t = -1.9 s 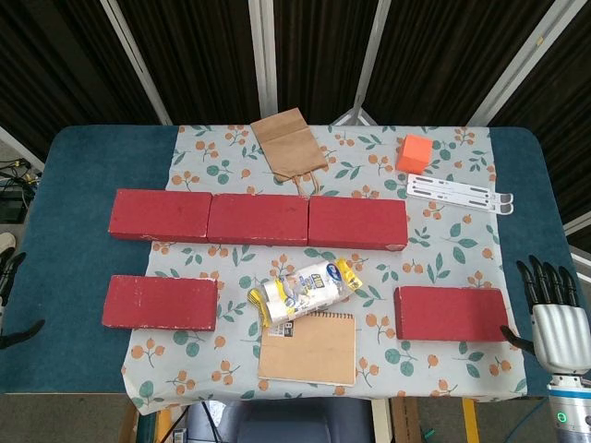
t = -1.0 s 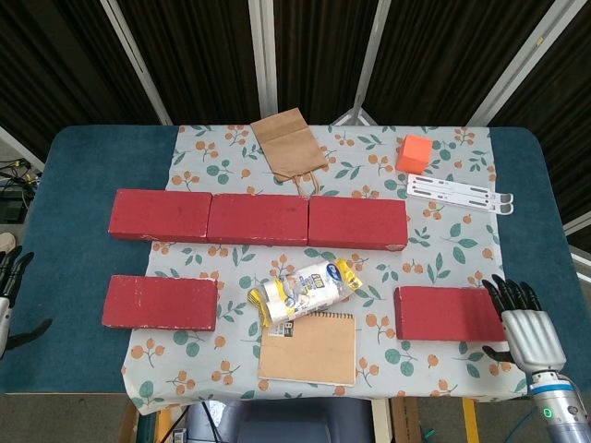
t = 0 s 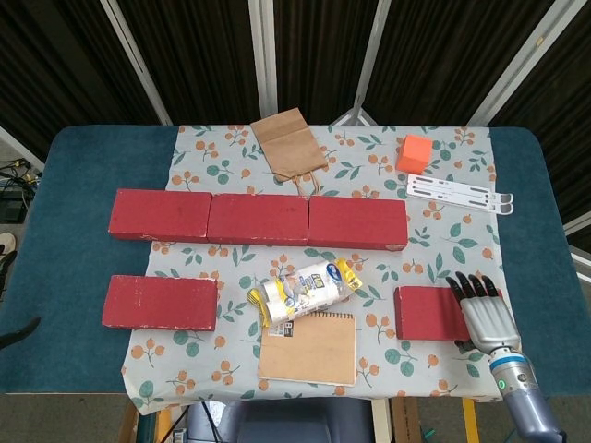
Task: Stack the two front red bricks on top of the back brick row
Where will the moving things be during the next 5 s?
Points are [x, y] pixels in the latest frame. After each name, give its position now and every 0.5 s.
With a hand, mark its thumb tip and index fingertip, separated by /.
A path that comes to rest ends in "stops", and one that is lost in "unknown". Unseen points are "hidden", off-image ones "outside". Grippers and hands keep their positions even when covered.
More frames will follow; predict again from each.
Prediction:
red brick: [452, 314] [452, 314] [452, 312] [452, 311] [450, 310] [438, 289] [409, 253] [357, 217] [328, 216] [319, 215] [318, 212]
left robot hand: [40, 318]/[16, 251] [41, 318]/[17, 251] [43, 316]/[20, 250] [44, 316]/[22, 249] [41, 316]/[18, 250] [38, 315]/[14, 249] [37, 311]/[13, 245] [37, 307]/[13, 242] [36, 303]/[10, 239] [30, 301]/[3, 238] [27, 300]/[0, 238]
right robot hand: [456, 342]/[447, 278] [446, 344]/[436, 280] [445, 341]/[433, 280] [443, 339]/[431, 280] [441, 338]/[430, 280] [429, 318]/[417, 260] [398, 279]/[388, 222] [343, 238]/[338, 186] [315, 238]/[310, 185] [305, 237]/[300, 184] [304, 235]/[299, 181]

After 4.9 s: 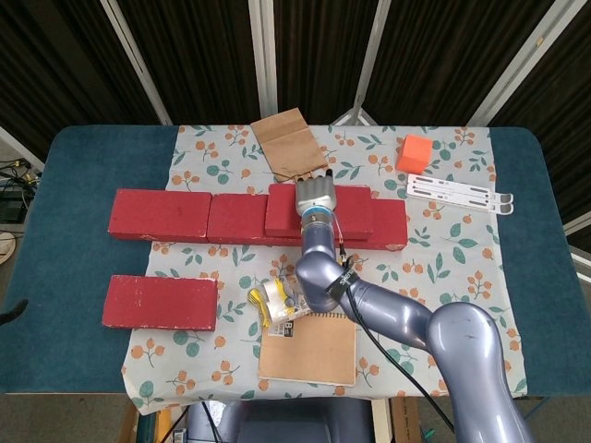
left robot hand: [27, 300]/[0, 238] [27, 300]/[0, 238] [27, 300]/[0, 238] [26, 301]/[0, 238] [25, 301]/[0, 238] [26, 301]/[0, 238] [27, 302]/[0, 238] [32, 305]/[4, 240] [45, 308]/[16, 244] [80, 310]/[71, 242] [114, 326]/[134, 263]
right robot hand: [305, 234]/[299, 181] [303, 235]/[297, 182] [301, 235]/[295, 182] [300, 235]/[294, 181] [300, 235]/[294, 180] [299, 235]/[295, 179] [298, 232]/[289, 174] [362, 220]/[360, 151] [468, 285]/[472, 214] [490, 331]/[507, 263] [496, 338]/[516, 270]

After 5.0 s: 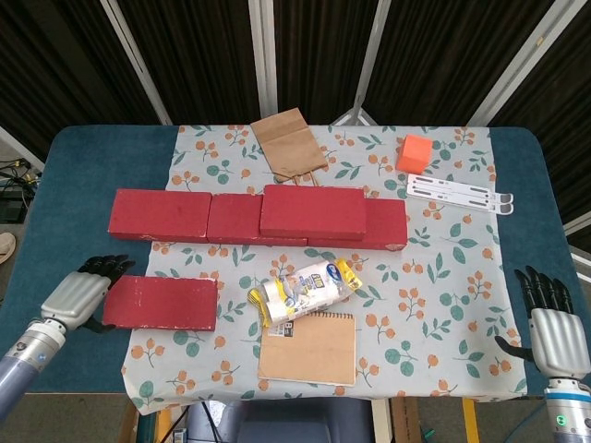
red brick: [161, 303] [161, 303] [161, 303] [161, 303] [161, 302] [160, 301] [162, 281] [165, 224] [171, 197] [181, 202] [191, 205]
left robot hand: [114, 326]/[134, 263] [136, 331]/[161, 270] [151, 330]/[176, 272] [151, 330]/[175, 272] [150, 328]/[174, 271] [148, 326]/[173, 269] [150, 306]/[172, 253] [150, 249]/[177, 196] [161, 221]/[181, 168] [171, 224]/[189, 173] [181, 226]/[198, 176]
right robot hand: [496, 338]/[516, 270] [498, 336]/[519, 269] [503, 338]/[526, 270] [502, 339]/[525, 271] [501, 338]/[522, 271] [500, 340]/[519, 272] [501, 340]/[522, 272] [505, 336]/[528, 270] [510, 333]/[537, 269] stops

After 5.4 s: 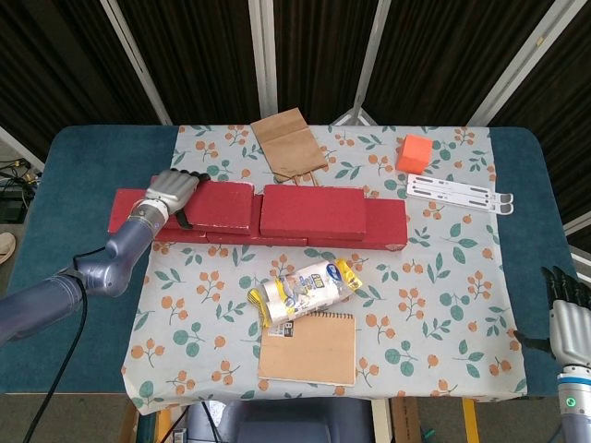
red brick: [200, 206] [209, 207] [210, 209] [210, 207] [212, 208] stops
left robot hand: [190, 227]/[209, 177] [200, 229]/[218, 179] [201, 231]/[219, 181] [202, 229]/[218, 179] [205, 230]/[221, 179] [206, 230]/[222, 179] [206, 230]/[223, 179] [205, 221]/[222, 166] [198, 213]/[213, 151] [135, 258]/[136, 191] [66, 317]/[53, 251]
right robot hand: [515, 333]/[542, 269] [516, 333]/[545, 268] [518, 333]/[547, 269] [518, 333]/[547, 269] [518, 333]/[548, 269] [518, 333]/[548, 269] [518, 334]/[548, 269] [519, 334]/[549, 269] [517, 333]/[546, 268] [505, 327]/[526, 262] [496, 324]/[508, 258]

